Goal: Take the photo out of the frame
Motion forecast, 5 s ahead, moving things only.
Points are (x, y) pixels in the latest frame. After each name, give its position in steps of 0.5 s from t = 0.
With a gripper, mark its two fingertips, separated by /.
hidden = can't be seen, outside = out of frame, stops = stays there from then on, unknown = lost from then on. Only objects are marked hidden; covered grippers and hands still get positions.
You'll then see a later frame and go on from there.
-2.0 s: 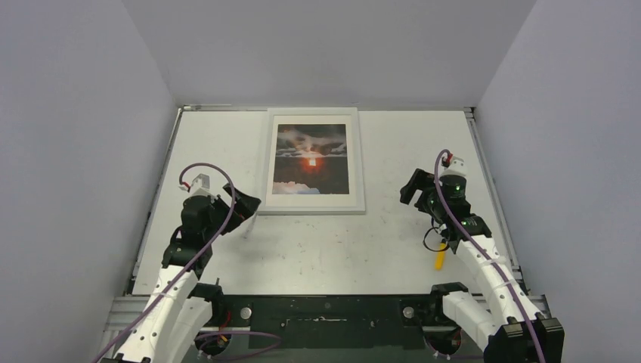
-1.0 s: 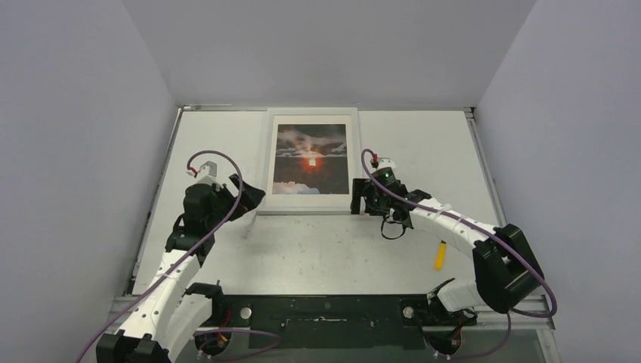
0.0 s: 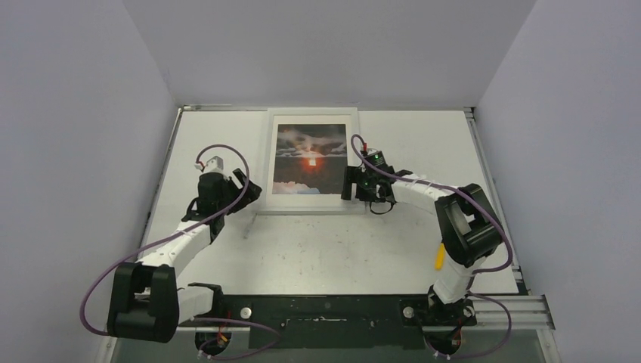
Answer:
robot's left gripper: (242, 198)/(259, 188) (245, 194)/(259, 187) (256, 196)/(267, 191) (262, 194)/(267, 192) (262, 186)/(281, 181) (293, 184)/(319, 197) (289, 186)/(314, 198) (263, 184)/(280, 183) (264, 186)/(278, 183) (265, 193)/(278, 189) (274, 189)/(276, 188)
robot's right gripper: (344, 197)/(367, 198) (349, 194)/(368, 196) (356, 191)/(370, 194) (360, 192)/(366, 194) (366, 194)/(371, 195) (368, 194)/(375, 195) (364, 193)/(383, 197) (365, 196)/(385, 200) (366, 197)/(385, 201) (366, 200)/(382, 204) (365, 199)/(379, 203)

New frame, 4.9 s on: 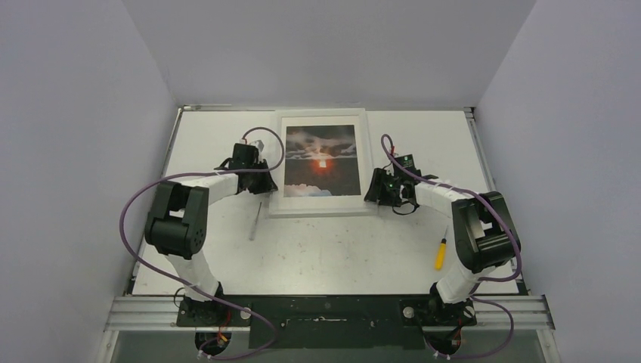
robot's left gripper: (273, 189)/(275, 188) (279, 192)/(282, 192) (283, 187)/(285, 186) (251, 189)/(276, 179) (261, 184)/(281, 173) (276, 187)/(295, 181) (277, 195)/(292, 190) (281, 195)/(291, 191) (280, 192)/(287, 191) stops
robot's right gripper: (366, 200)/(379, 203) (367, 193)/(393, 195) (313, 215)/(337, 197) (324, 203)/(350, 187) (319, 198)/(346, 185) (318, 201)/(346, 187) (320, 203)/(347, 188) (320, 210)/(347, 194) (320, 213)/(346, 196) (308, 233)/(327, 209) (305, 243)/(313, 215)

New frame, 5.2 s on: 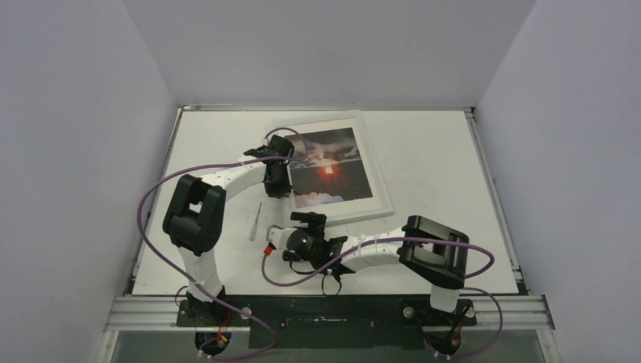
white picture frame with sunset photo: (329, 166) (329, 167) (333, 167) (338, 168) (340, 166) (341, 163) (342, 161) (343, 162) (337, 164) (324, 164) (323, 167)
robot's left gripper: (281, 196)/(286, 195) (282, 195)/(287, 194) (286, 189)/(287, 189) (265, 176)/(283, 167) (269, 179)/(286, 164) (283, 165)/(297, 150) (289, 159)/(305, 143) (304, 150)/(310, 144) (301, 154)/(305, 149) (292, 153)/(297, 148) (291, 155)/(296, 150)
robot's right gripper: (305, 239)/(311, 213) (299, 233)/(303, 209) (310, 226)/(311, 219) (314, 226)/(315, 220) (313, 212)/(317, 205) (318, 212)/(323, 204) (323, 212)/(329, 204) (325, 215)/(331, 207) (315, 223)/(340, 197) (280, 202)/(315, 178) (284, 213)/(313, 191)

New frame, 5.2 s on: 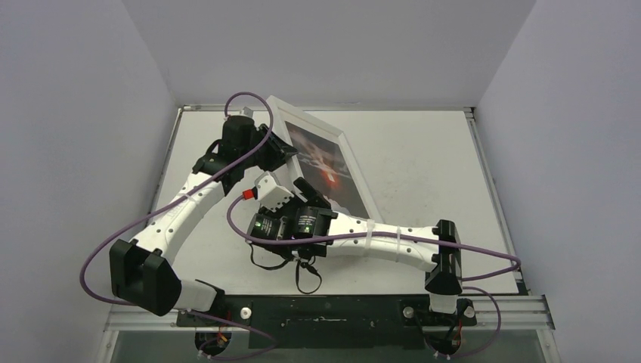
white picture frame with sunset photo: (322, 168) (320, 161) (318, 153) (321, 141) (344, 129) (345, 143) (333, 162) (329, 166) (329, 171) (330, 171) (335, 171)
robot's left gripper: (291, 155)/(296, 150) (287, 152)/(295, 142) (226, 152)/(238, 129) (226, 166)/(240, 145) (226, 167)/(240, 146) (236, 181)/(252, 162) (266, 196)/(286, 183) (268, 204)/(287, 190) (259, 199)/(277, 185) (258, 203)/(277, 189) (253, 206)/(273, 192)
robot's right gripper: (297, 209)/(318, 192) (306, 200)/(313, 194) (304, 186)/(313, 180) (319, 145)/(329, 142) (376, 130)/(383, 133) (380, 157)/(386, 161) (373, 191)/(378, 195) (370, 193)/(374, 197) (373, 203)/(375, 207) (373, 204)/(375, 209) (379, 193)/(385, 204)

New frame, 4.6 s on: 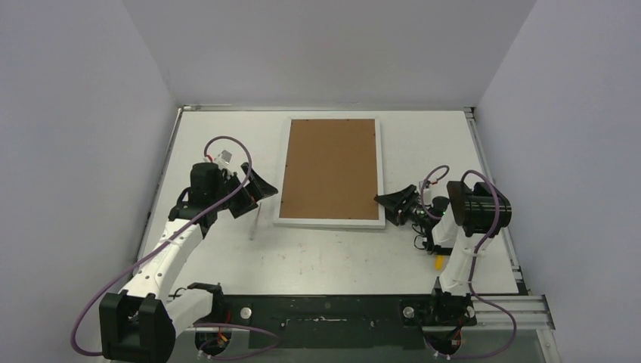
thin clear-handled screwdriver: (255, 222) (255, 222) (255, 222) (255, 222) (255, 222) (256, 222) (264, 213) (287, 199) (303, 198) (305, 197) (313, 195)
robot's left gripper: (257, 204)/(276, 189) (250, 207)/(271, 193) (242, 210)/(266, 199) (239, 215)/(262, 207) (242, 221)/(262, 215) (249, 227)/(260, 224) (259, 221)/(261, 220) (292, 204)/(292, 202) (307, 198)/(307, 196) stops
robot's right gripper: (376, 198)/(378, 206) (383, 191)/(393, 202) (383, 199)/(406, 206) (386, 195)/(411, 201) (370, 205)/(396, 208) (374, 194)/(400, 197) (367, 193)/(391, 194) (318, 216)/(339, 205) (306, 211)/(324, 201) (310, 206)/(323, 199) (312, 202)/(316, 200)

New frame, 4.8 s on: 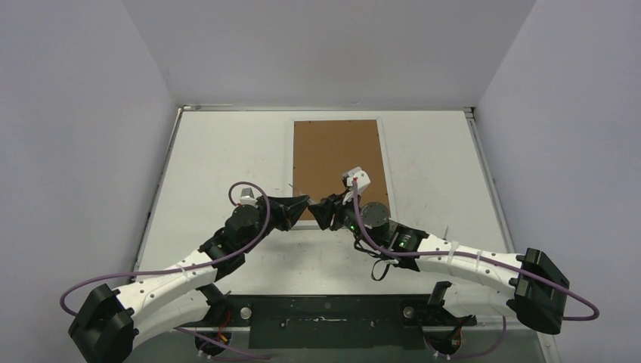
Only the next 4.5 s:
thin clear-handled screwdriver: (306, 197) (328, 190) (344, 190) (347, 198) (347, 206) (343, 212) (338, 215) (333, 217) (332, 218) (350, 210)
robot's left gripper: (308, 198)/(308, 197) (310, 211)/(307, 193) (274, 202)/(275, 186) (296, 206)/(306, 206) (314, 204)/(328, 226) (321, 205)/(329, 226) (328, 214)/(329, 215) (331, 215)/(331, 217) (332, 217)/(333, 218) (320, 198)/(331, 220)
robot's right gripper: (310, 204)/(321, 199) (318, 201)/(323, 200) (356, 188)/(360, 188) (354, 198)/(357, 198) (354, 204)/(357, 204) (347, 211)/(351, 211) (341, 214)/(344, 214) (333, 216)/(346, 214) (335, 217)/(340, 216) (350, 209)/(354, 209)

